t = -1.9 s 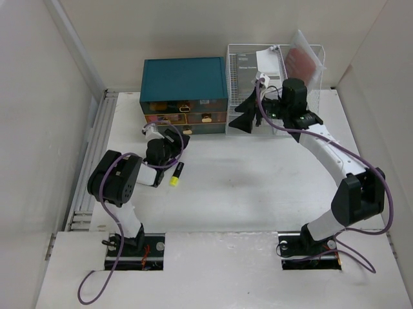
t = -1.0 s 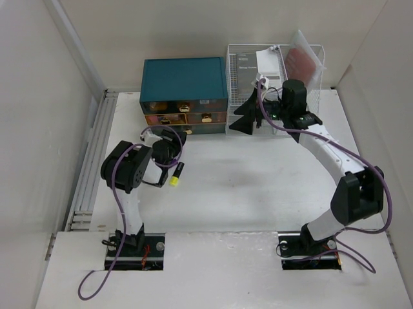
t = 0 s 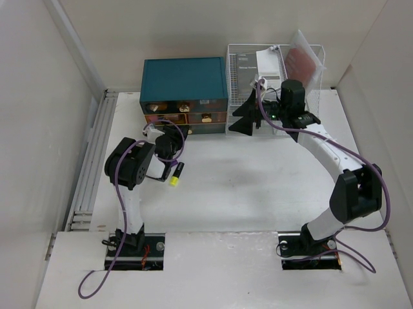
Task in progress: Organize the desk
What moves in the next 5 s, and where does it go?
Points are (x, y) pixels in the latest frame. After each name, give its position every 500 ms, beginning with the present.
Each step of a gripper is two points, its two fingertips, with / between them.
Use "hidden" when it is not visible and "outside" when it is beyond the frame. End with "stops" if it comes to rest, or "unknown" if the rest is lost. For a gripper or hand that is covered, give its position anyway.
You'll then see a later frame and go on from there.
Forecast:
purple and black highlighter: (167, 167) hidden hidden hidden hidden hidden (143, 159) stops
robot's left gripper: (183, 133)/(187, 126) (184, 133)/(186, 130) (184, 143)/(185, 140) (181, 150)/(186, 138) (180, 158)/(186, 148) (180, 125)/(184, 123) (128, 121)/(148, 116) (98, 147)/(123, 133) stops
robot's right gripper: (229, 127)/(232, 114) (228, 128)/(232, 115) (228, 130)/(231, 117) (228, 130)/(231, 118) (228, 130)/(231, 119) (227, 128)/(229, 122) (192, 172)/(190, 164) (184, 185)/(181, 175) (180, 184)/(178, 175) (181, 181)/(180, 177) (183, 142)/(184, 137)

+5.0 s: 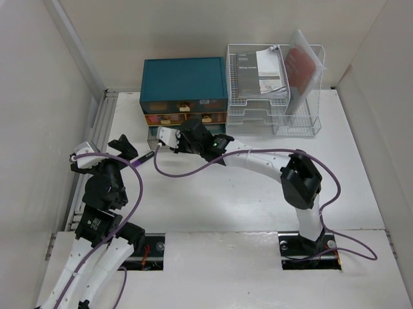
robot's left gripper: (98, 148)/(123, 134) (98, 148)/(123, 134) (98, 148)/(124, 134) (97, 148)/(123, 135) (97, 149)/(123, 136) (107, 145)/(122, 137) (126, 94)/(153, 94) (126, 120)/(145, 120) (127, 140)/(144, 141) (132, 149)/(147, 151) (133, 153)/(146, 155)
robot's right gripper: (183, 142)/(184, 137) (192, 137)/(194, 131) (191, 134)/(194, 127) (164, 152)/(161, 141) (160, 160)/(157, 148) (174, 155)/(174, 153) (229, 115)/(238, 102) (229, 122)/(235, 109) (229, 126)/(233, 112) stops

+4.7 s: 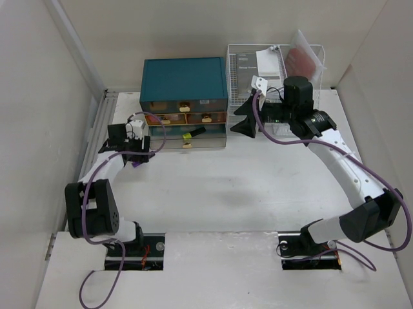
purple and black highlighter: (143, 159) (143, 159) (143, 159) (143, 159) (143, 159) (144, 158) (146, 152) (152, 135) hidden hidden hidden
robot's left gripper: (134, 154)/(148, 156) (133, 155)/(146, 157) (135, 156)/(146, 158) (137, 159)/(147, 161) (140, 160)/(145, 161) (142, 159)/(147, 161) (144, 152)/(149, 153) (151, 131)/(156, 133) (160, 129)/(164, 132) (162, 128)/(166, 132) (164, 126)/(167, 130)

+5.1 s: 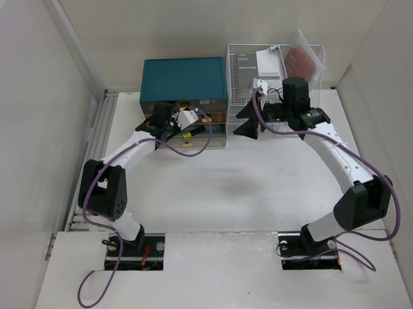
robot's left gripper: (165, 126)/(168, 131) (164, 128)/(167, 133) (162, 123)/(166, 130) (160, 122)/(165, 130) (151, 117)/(152, 118) (109, 127)/(132, 113) (96, 146)/(108, 121) (96, 147)/(107, 122) (96, 147)/(107, 122) (96, 147)/(107, 122) (104, 137)/(121, 116)
robot's right gripper: (233, 131)/(236, 117) (234, 131)/(236, 117) (234, 131)/(237, 117) (234, 132)/(236, 117) (234, 127)/(234, 127) (205, 144)/(205, 144) (210, 146)/(210, 146) (212, 136)/(212, 136) (213, 129)/(213, 129) (213, 127)/(213, 127) (194, 138)/(204, 116)

